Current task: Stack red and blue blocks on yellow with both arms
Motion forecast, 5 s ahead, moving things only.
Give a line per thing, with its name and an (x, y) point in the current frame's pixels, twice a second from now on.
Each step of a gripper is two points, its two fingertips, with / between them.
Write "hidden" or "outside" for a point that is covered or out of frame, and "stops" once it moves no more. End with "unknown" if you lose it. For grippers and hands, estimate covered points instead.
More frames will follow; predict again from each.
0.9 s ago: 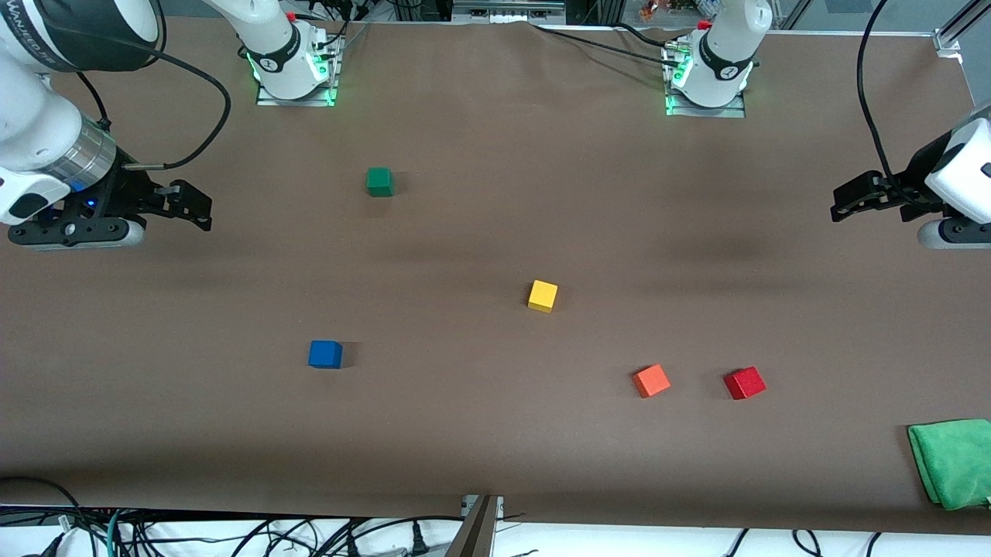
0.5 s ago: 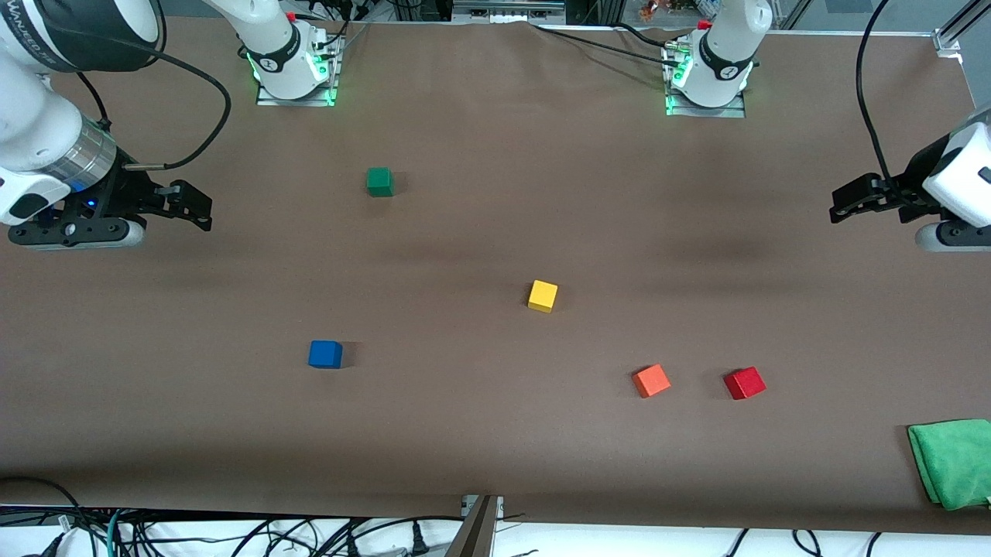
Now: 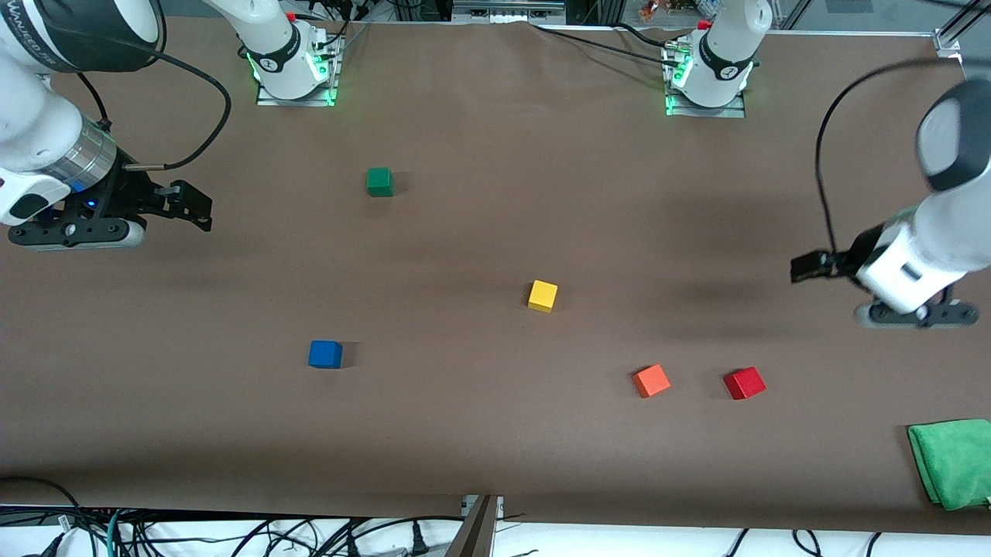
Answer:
red block: (745, 382) (745, 382) (745, 382) (745, 382) (745, 382) (696, 364) (595, 311) (543, 286) stops
blue block: (325, 354) (325, 354) (325, 354) (325, 354) (325, 354) (325, 354) (323, 351) (313, 343) (316, 336) (353, 324) (391, 311)
robot's left gripper: (794, 276)/(851, 276) (746, 335)/(792, 326) (727, 369)/(768, 359) (728, 383)/(766, 372) (731, 383)/(754, 375) (683, 361)/(708, 357) (555, 291)/(582, 297) (526, 280)/(550, 289) (530, 279)/(553, 287) (530, 277)/(556, 287) (534, 287)/(579, 300)
robot's right gripper: (147, 229)/(206, 227) (148, 244)/(208, 240) (201, 282)/(255, 277) (269, 344)/(314, 339) (298, 354)/(339, 351) (309, 354)/(338, 352) (312, 354)/(336, 353) (298, 343)/(324, 341) (299, 335)/(326, 333) (320, 329)/(347, 329) (329, 326)/(356, 327)

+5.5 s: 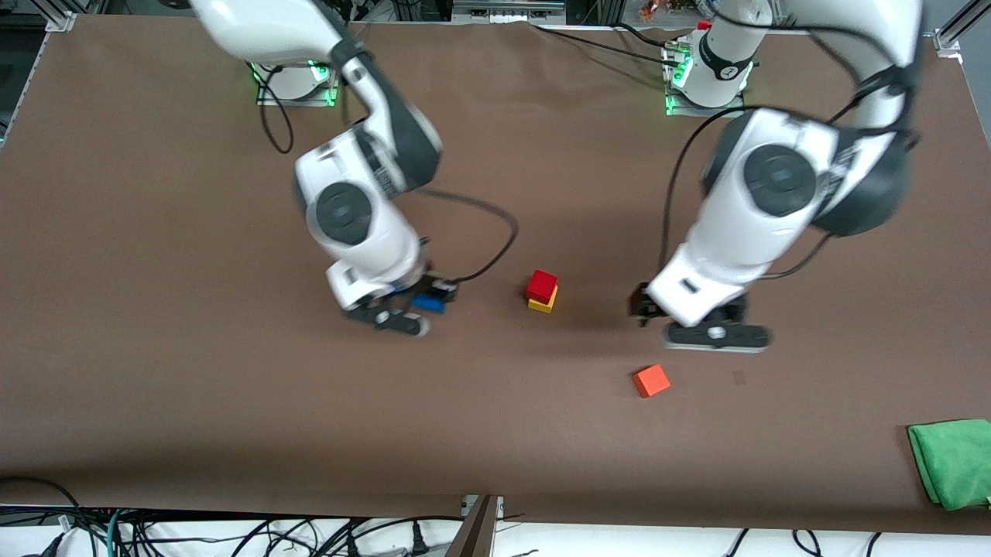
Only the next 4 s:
blue block: (430, 299) (501, 278) (535, 273) (541, 279) stops
robot's left gripper: (643, 320)/(700, 323) (799, 262)/(864, 261) (842, 234)/(905, 232) stops
robot's right gripper: (417, 291)/(444, 298) (516, 256)/(539, 267) (526, 263)/(549, 274) (532, 269)/(554, 280) (532, 272)/(554, 283) (525, 267)/(563, 285) (476, 273)/(521, 292) (334, 274)/(385, 289) (190, 214)/(245, 219)

